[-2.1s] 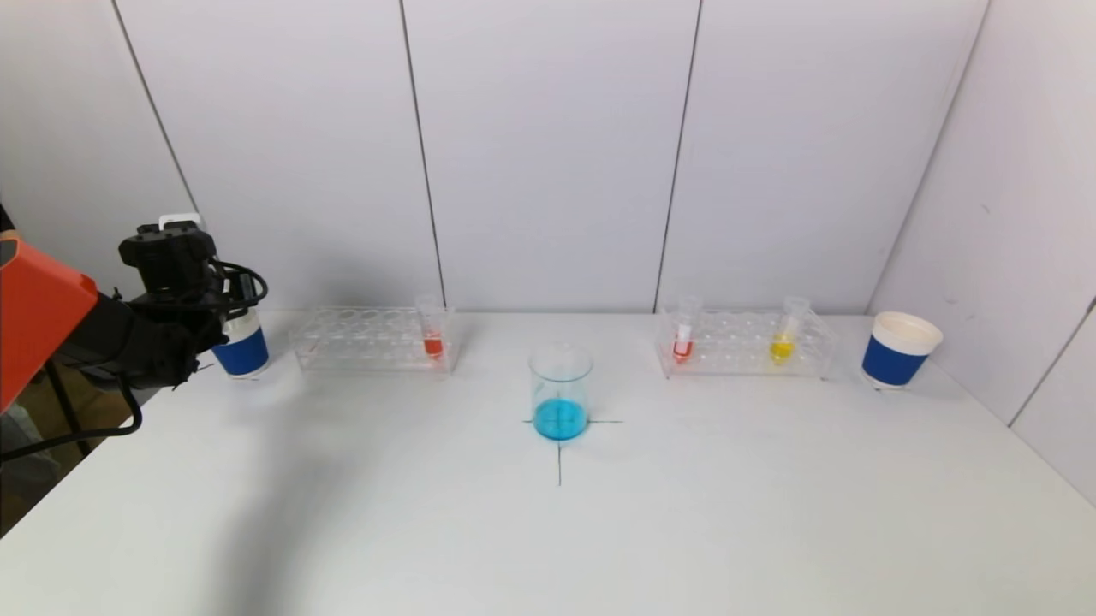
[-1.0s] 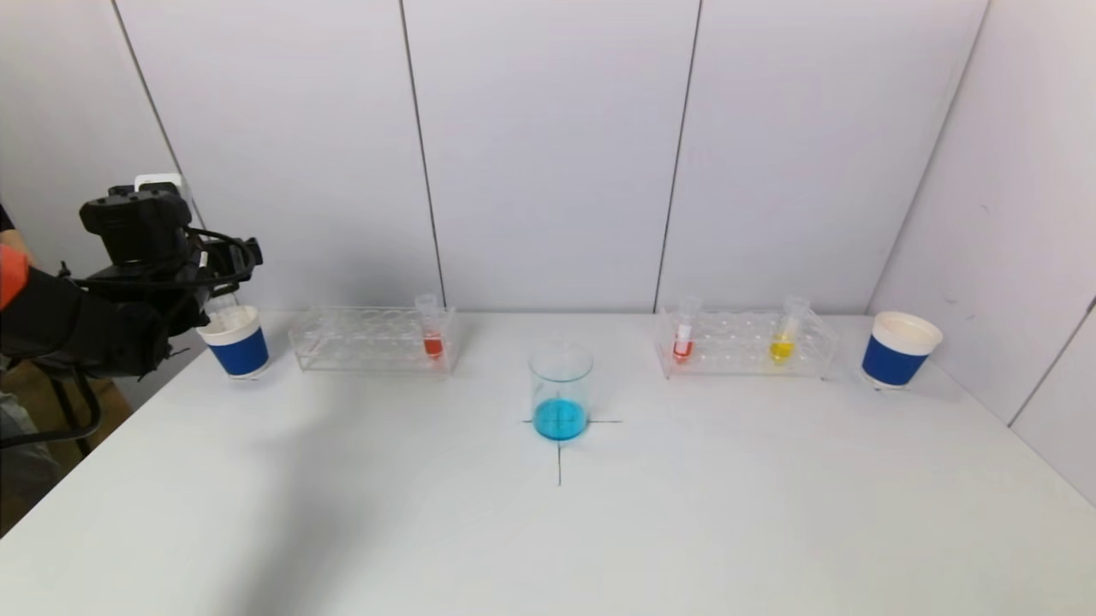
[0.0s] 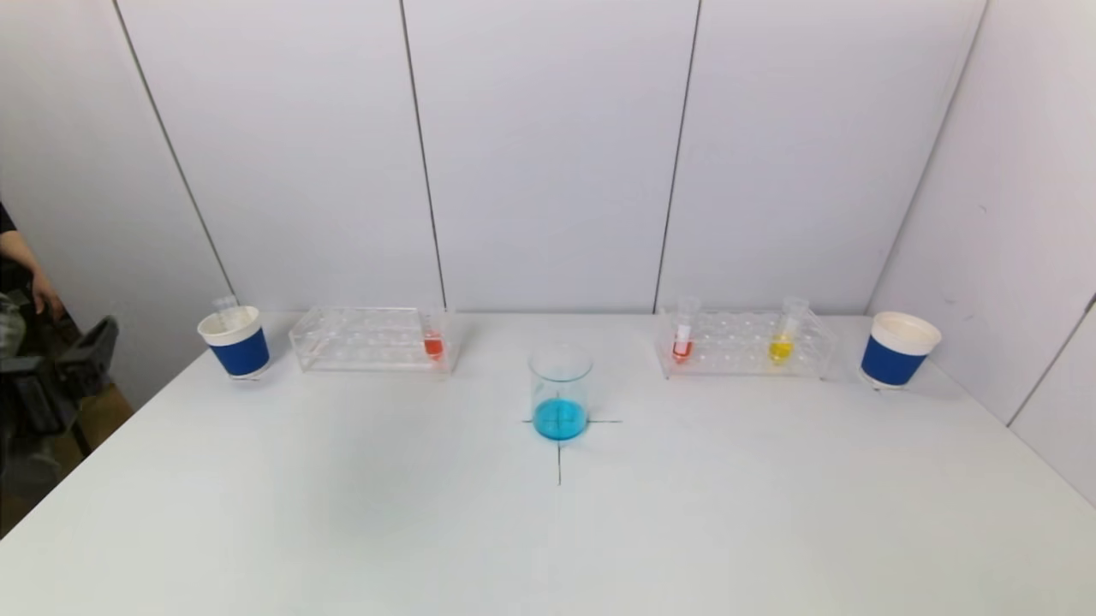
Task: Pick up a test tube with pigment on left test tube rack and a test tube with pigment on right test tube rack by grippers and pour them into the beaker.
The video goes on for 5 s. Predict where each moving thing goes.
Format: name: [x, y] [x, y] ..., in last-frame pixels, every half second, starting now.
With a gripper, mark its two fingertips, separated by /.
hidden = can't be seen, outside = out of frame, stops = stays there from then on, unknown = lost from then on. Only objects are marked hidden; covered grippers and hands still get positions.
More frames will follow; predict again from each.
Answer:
robot's left gripper: outside/[83, 323] outside/[1, 481] outside outside outside stops

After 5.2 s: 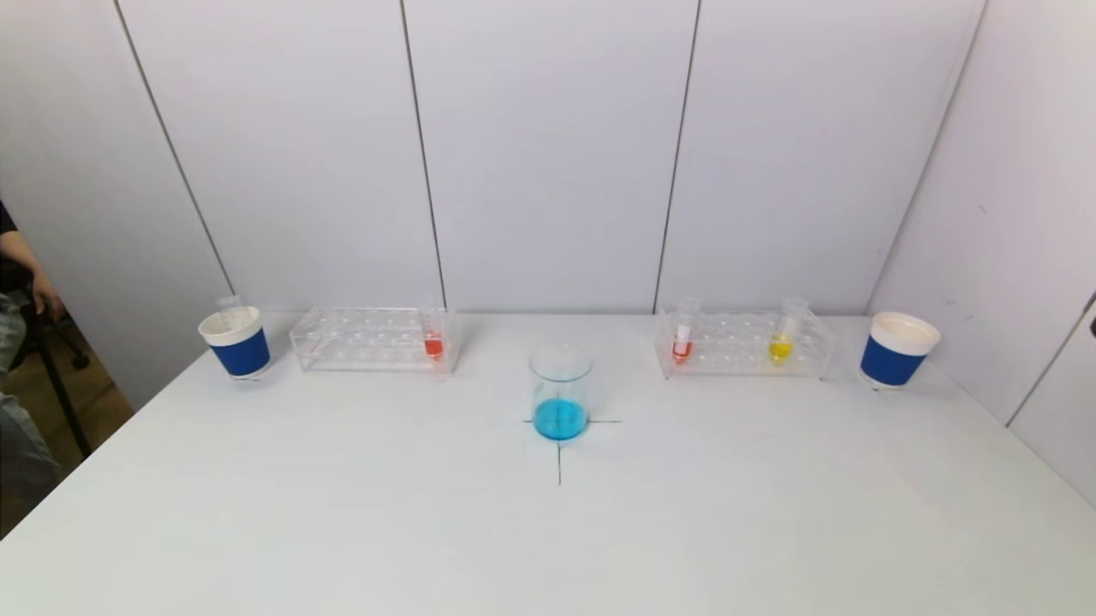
robot's right gripper: outside [927, 253]/[1035, 255] [781, 266]/[872, 264] [721, 291]/[802, 287] [696, 299]/[771, 297] [682, 305]/[755, 305] [674, 308]/[746, 308] [675, 305]/[746, 307] [669, 302]/[739, 304] stops

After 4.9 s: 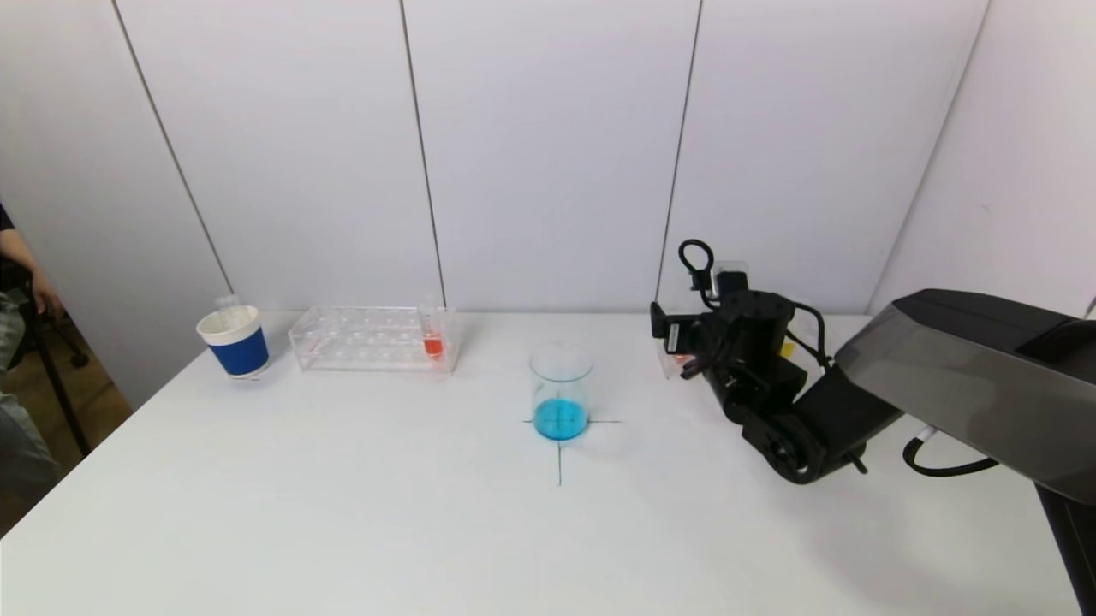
robot's right gripper: [662, 299]/[731, 301] [663, 296]/[731, 299] [660, 297]/[728, 300] [663, 297]/[731, 301] [663, 297]/[731, 301] [661, 298]/[728, 302] [661, 298]/[729, 301] [678, 299]/[712, 301] [687, 300]/[703, 300] [687, 300]/[702, 301] [688, 284]/[704, 284]

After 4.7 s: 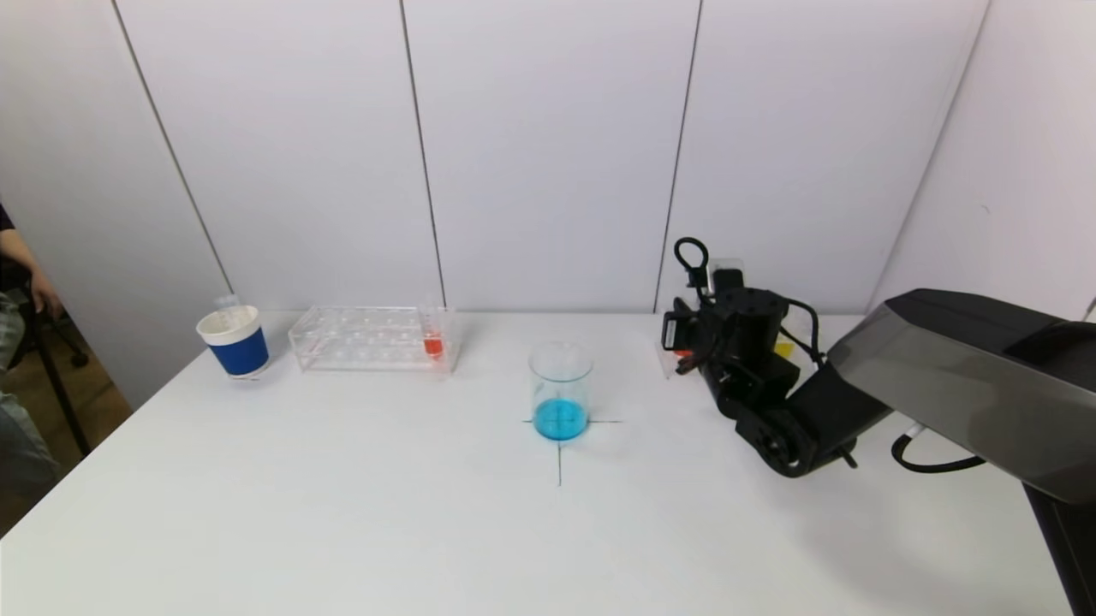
test tube with red pigment: [687, 329] [691, 307] [702, 258] [722, 188] [704, 154] [648, 198] [612, 234] [598, 238] [595, 246] [594, 257] [592, 267]
robot's right gripper: [687, 297]/[703, 297] [690, 272]/[707, 272] [704, 222]/[722, 221] [725, 144]/[745, 142] [699, 104]/[720, 98] [629, 153]/[647, 143] [587, 205]/[601, 190] [578, 219]/[587, 201] [580, 215]/[585, 195] [576, 235]/[579, 216] [578, 268]/[579, 249]

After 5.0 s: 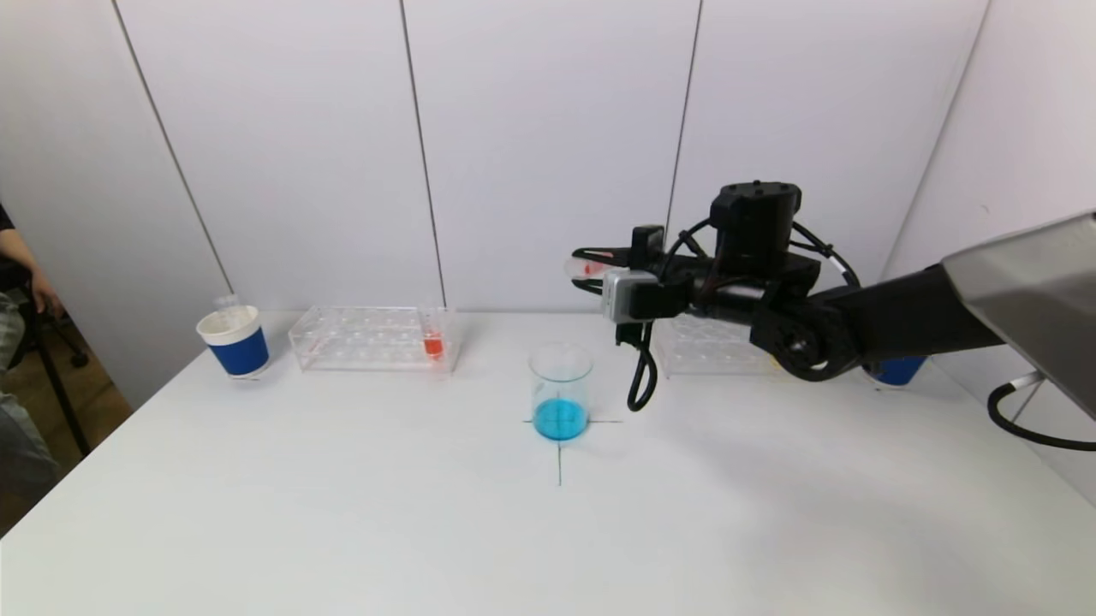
test tube with red pigment: [592, 267] [592, 278] [591, 290] [590, 296] [589, 291] [589, 289] [589, 286] [592, 281] [593, 287] [611, 262] [642, 205]
robot's right gripper: [578, 268]/[579, 249] [574, 298]/[575, 280] [575, 306]/[574, 288] [576, 307]/[575, 290] [576, 300]/[575, 283] [576, 301]/[574, 285] [577, 296]/[574, 281] [578, 293]/[574, 279] [576, 303]/[573, 287] [592, 262]/[598, 243] [621, 171]/[638, 158]

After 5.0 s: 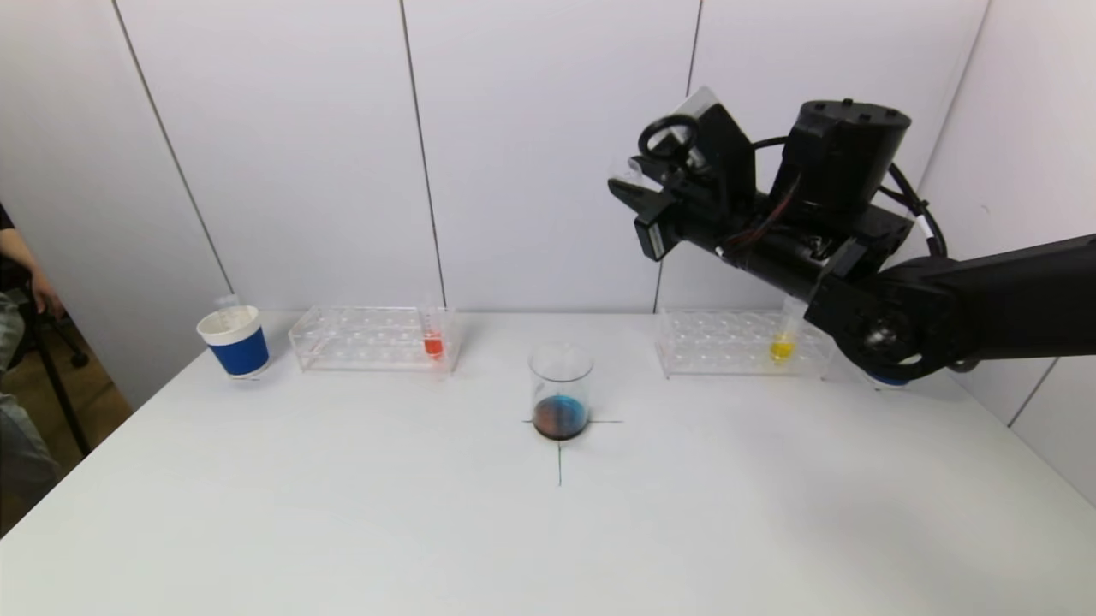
test tube with red pigment: [642, 205] [732, 132] [858, 101] [936, 141] [945, 189] [938, 237] [921, 276] [913, 297] [908, 313] [906, 323] [906, 325]
robot's right gripper: [621, 171]/[638, 158] [724, 81]/[746, 75] [868, 31]/[893, 28] [957, 83]/[981, 85] [975, 148]/[998, 151] [953, 193]/[974, 196] [929, 232]/[949, 235] [914, 263]/[933, 266] [913, 281]/[931, 284] stops

